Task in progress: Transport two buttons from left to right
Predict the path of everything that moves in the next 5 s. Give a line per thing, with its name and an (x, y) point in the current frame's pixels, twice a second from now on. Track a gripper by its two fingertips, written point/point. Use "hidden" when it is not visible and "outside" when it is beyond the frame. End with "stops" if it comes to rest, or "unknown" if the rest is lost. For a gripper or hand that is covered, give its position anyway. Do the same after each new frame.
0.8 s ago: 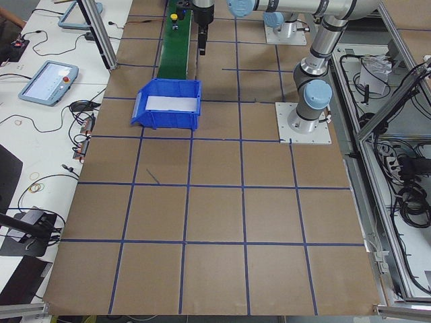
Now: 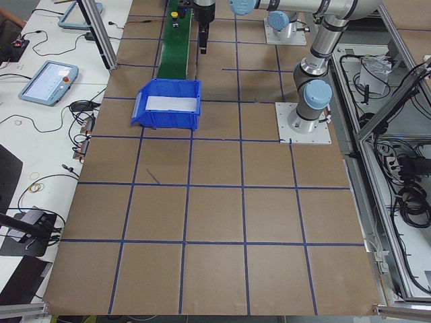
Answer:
yellow push button: (174, 20) (175, 18) (175, 17) (175, 16) (175, 14) (176, 12) (175, 11) (175, 9) (174, 8) hidden hidden
robot's right gripper: outside outside (183, 6)/(169, 5) (182, 10)/(168, 10) (182, 13)/(168, 12) (182, 15)/(168, 15) (181, 15)/(168, 15) (180, 16)/(170, 16) (178, 8)/(173, 8) outside outside

